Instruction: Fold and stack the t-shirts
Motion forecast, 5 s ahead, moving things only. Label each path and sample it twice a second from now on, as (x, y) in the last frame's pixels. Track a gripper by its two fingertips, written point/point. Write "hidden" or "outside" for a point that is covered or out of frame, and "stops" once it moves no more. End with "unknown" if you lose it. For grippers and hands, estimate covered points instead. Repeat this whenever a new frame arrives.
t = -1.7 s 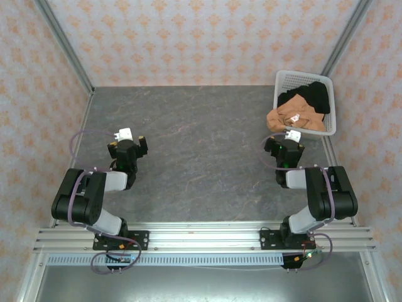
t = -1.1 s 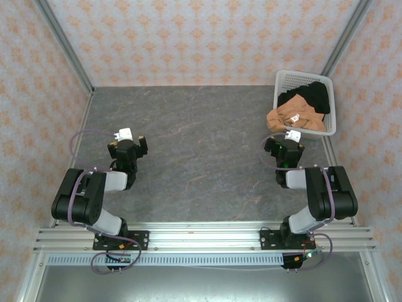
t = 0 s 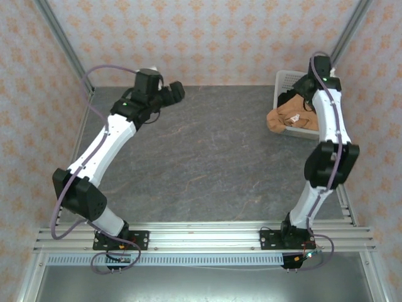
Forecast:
orange printed t-shirt: (296, 116) (286, 109) (277, 102) (268, 94) (225, 129) (192, 156) (192, 156) (192, 156) (192, 157) (187, 127) (186, 115)
robot's left gripper: (160, 96)/(180, 89) (185, 110)/(199, 107) (183, 109)/(192, 106) (154, 104)/(164, 100) (126, 121)/(140, 115) (160, 151)/(179, 147) (174, 156)/(189, 148) (182, 147)/(186, 145) (176, 131)/(176, 131) (135, 90)/(135, 90) (97, 63)/(97, 63)
robot's right gripper: (298, 89)/(316, 102) (288, 116)/(293, 119) (305, 83)/(305, 83) (268, 34)/(268, 34) (163, 106)/(175, 104) (219, 136)/(231, 141) (229, 154)/(239, 162) (234, 160)/(234, 160) (239, 143)/(239, 143) (256, 83)/(256, 83) (295, 63)/(295, 63)

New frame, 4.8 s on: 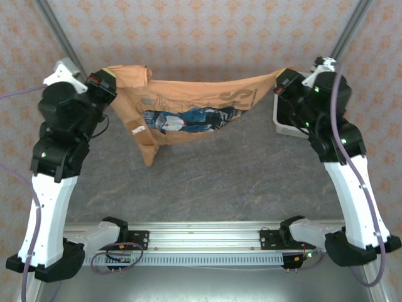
orange printed t-shirt: (183, 108) (190, 126) (196, 144) (200, 155) (199, 154) (193, 143) (196, 151) (197, 152) stops
robot's left gripper: (110, 73)/(110, 73) (106, 34)/(106, 34) (149, 73)/(159, 63) (143, 128)/(153, 120) (156, 160)/(163, 155) (144, 151)/(151, 145) (130, 164)/(137, 157) (175, 102)/(183, 93) (180, 106)/(185, 100) stops
robot's right gripper: (279, 72)/(279, 72) (290, 42)/(290, 42) (250, 69)/(259, 76) (246, 111)/(253, 116) (242, 154)/(247, 157) (234, 136)/(239, 139) (236, 155)/(242, 158) (230, 138)/(239, 141) (220, 134)/(228, 138) (220, 139)/(228, 143) (220, 140)/(228, 144)

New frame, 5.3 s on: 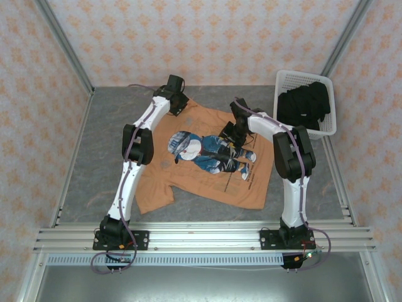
orange printed t-shirt: (199, 154) (199, 154) (199, 154) (199, 154) (199, 154) (201, 164) stops
robot's left gripper: (184, 105)/(184, 105) (187, 94)/(187, 94) (200, 90)/(200, 90) (189, 85)/(198, 76) (164, 108)/(166, 106) (148, 127)/(151, 124) (158, 121)/(163, 113) (163, 120)/(166, 115) (165, 117)/(166, 115) (167, 105)/(167, 105) (169, 98)/(169, 96)
robot's right gripper: (220, 140)/(228, 144) (220, 140)/(227, 144) (220, 143)/(228, 147) (220, 145)/(228, 149) (219, 146)/(227, 150) stops

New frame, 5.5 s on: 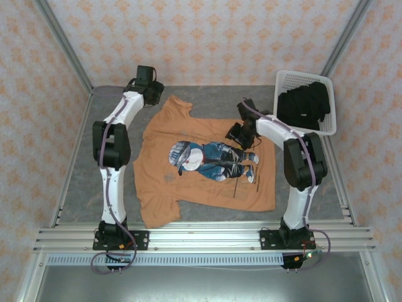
orange printed t-shirt: (201, 163) (200, 161) (197, 152) (195, 141) (195, 141) (195, 141) (195, 141) (195, 141) (196, 141) (201, 142) (201, 136)
robot's left gripper: (159, 95)/(162, 89) (160, 131)/(162, 128) (154, 111)/(156, 107) (140, 122)/(148, 113) (143, 200)/(156, 194) (150, 205)/(156, 202) (151, 193)/(151, 193) (151, 192)/(151, 192) (153, 193)/(153, 193) (161, 164)/(161, 164) (163, 132)/(163, 132)
robot's right gripper: (227, 140)/(236, 145) (244, 143)/(252, 146) (238, 127)/(246, 130) (238, 114)/(249, 118) (243, 150)/(255, 155) (246, 165)/(258, 171) (255, 175)/(267, 183) (258, 177)/(263, 182) (265, 181)/(265, 181) (265, 180)/(265, 180) (263, 165)/(263, 165)

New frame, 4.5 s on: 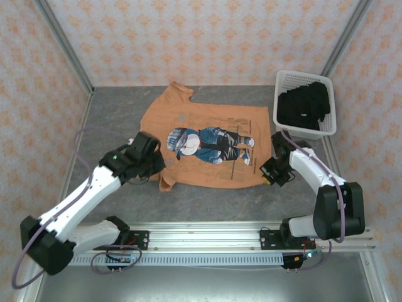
orange printed t-shirt: (201, 142) (201, 136) (201, 132) (201, 131) (201, 130) (201, 130) (201, 130) (200, 131) (199, 134) (197, 137) (197, 144)
robot's left gripper: (160, 165)/(160, 165) (163, 132)/(163, 132) (168, 118)/(168, 118) (159, 114)/(159, 114) (157, 113)/(157, 113) (157, 110)/(157, 110) (139, 131)/(151, 126) (136, 157)/(145, 151) (138, 153)/(140, 152) (130, 152)/(130, 152) (123, 188)/(123, 188)
robot's right gripper: (265, 181)/(265, 181) (263, 165)/(263, 165) (264, 159)/(264, 159) (267, 155)/(267, 155) (266, 150)/(266, 150) (265, 145)/(265, 145) (265, 141)/(275, 148) (260, 158)/(270, 166) (262, 164)/(267, 169) (268, 165)/(268, 165) (268, 188)/(268, 188)

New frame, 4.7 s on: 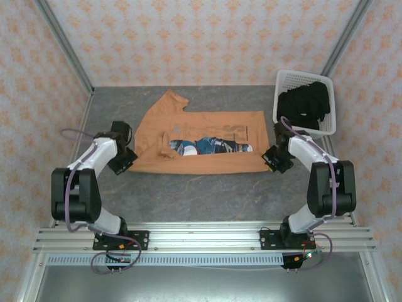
orange printed t-shirt: (197, 138) (198, 148) (199, 157) stops
robot's left gripper: (127, 168)/(127, 168) (119, 190)/(125, 185) (146, 176)/(155, 168) (160, 171)/(163, 169) (178, 152)/(178, 152) (181, 160)/(191, 160) (152, 173)/(155, 171) (132, 183)/(133, 182) (125, 176)/(130, 174) (146, 150)/(152, 146) (150, 180)/(155, 176)
robot's right gripper: (268, 168)/(268, 168) (267, 190)/(273, 193) (243, 163)/(252, 168) (233, 160)/(240, 164) (235, 162)/(242, 165) (238, 163)/(245, 167) (255, 174)/(259, 178) (264, 174)/(264, 175) (268, 169)/(273, 172) (253, 156)/(259, 159) (250, 179)/(256, 182)

